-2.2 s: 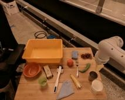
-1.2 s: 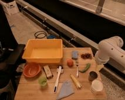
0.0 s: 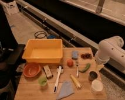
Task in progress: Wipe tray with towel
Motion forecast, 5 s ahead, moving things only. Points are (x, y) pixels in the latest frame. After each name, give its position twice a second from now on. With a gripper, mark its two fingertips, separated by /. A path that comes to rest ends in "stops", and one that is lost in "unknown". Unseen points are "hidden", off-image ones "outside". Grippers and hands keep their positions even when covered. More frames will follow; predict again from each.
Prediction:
robot's right gripper: (98, 71)/(94, 59) (91, 68)/(85, 57) (82, 72)/(73, 63) (81, 73)/(72, 63) (77, 81)/(68, 71) (72, 86)/(64, 75) (71, 86)/(63, 77) (70, 91)/(61, 82) (70, 95)/(61, 85) (71, 96)/(62, 86) (69, 94)/(64, 89)

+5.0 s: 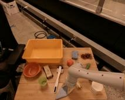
blue-grey towel: (65, 90) (64, 91) (64, 86) (65, 72) (64, 59) (64, 59) (57, 54) (46, 50) (46, 50) (45, 50) (45, 51)
robot's right gripper: (69, 94)/(64, 89) (67, 91)/(66, 91) (67, 86)/(67, 85) (69, 71)/(68, 70) (67, 58)/(67, 58) (67, 58)/(67, 58) (62, 53)/(61, 52) (49, 47)/(49, 46) (45, 45)/(45, 45) (47, 47)/(47, 46) (49, 49)/(49, 48)

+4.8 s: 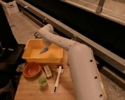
blue-grey towel: (45, 50) (46, 53) (48, 55) (48, 55) (51, 56) (51, 56) (50, 56) (49, 57) (50, 58) (51, 58) (50, 56)
robot's right gripper: (48, 48)/(48, 48) (50, 51)/(50, 50) (52, 54)/(51, 53) (52, 54)/(51, 53) (53, 56)/(52, 56) (54, 55)/(54, 54) (53, 55)/(53, 54) (51, 58)/(50, 57) (51, 59)/(51, 58) (52, 58)/(52, 58) (53, 55)/(53, 55)

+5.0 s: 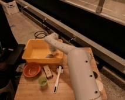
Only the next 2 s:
robot's right gripper: (53, 55)/(53, 55) (53, 56)/(53, 55) (51, 53)/(50, 53) (49, 53)/(49, 53) (52, 54)/(52, 54)

